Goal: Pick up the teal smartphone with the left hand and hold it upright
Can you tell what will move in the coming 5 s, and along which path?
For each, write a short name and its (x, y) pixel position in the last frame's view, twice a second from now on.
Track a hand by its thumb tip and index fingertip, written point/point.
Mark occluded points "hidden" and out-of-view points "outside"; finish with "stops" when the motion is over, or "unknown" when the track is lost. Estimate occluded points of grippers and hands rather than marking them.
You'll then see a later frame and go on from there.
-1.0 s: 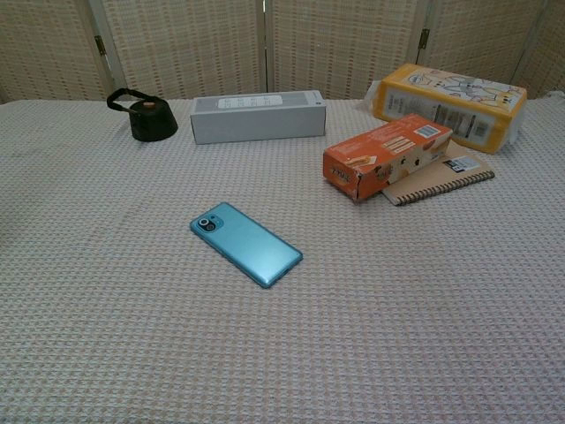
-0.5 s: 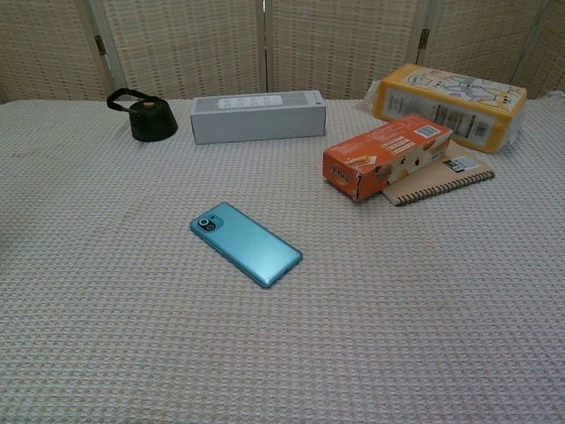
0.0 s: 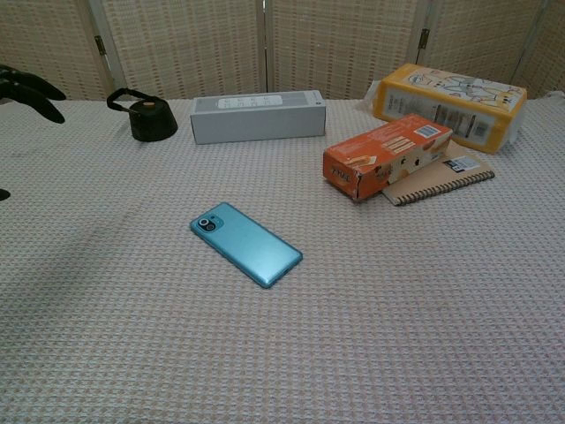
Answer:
teal smartphone: (245, 243) (245, 243) (245, 243) (245, 243) (245, 243) (248, 245) (249, 240) (239, 221) (226, 204) (199, 195) (169, 186)
five-fingered robot hand: (8, 194)/(63, 121) (143, 244)/(209, 184) (214, 264)/(277, 217) (234, 267)/(289, 230) (238, 270)/(287, 240) (246, 275)/(291, 244) (251, 264)/(290, 228) (240, 229)/(274, 190) (219, 196)/(249, 164) (186, 174)/(209, 156) (156, 167)/(182, 149)

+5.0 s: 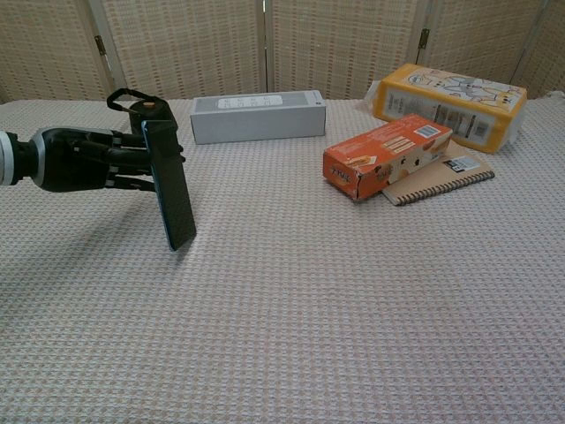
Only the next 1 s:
teal smartphone: (169, 186) (161, 191) (168, 202)
five-fingered robot hand: (156, 167)/(182, 149) (138, 175)/(174, 154) (139, 151)/(152, 126)

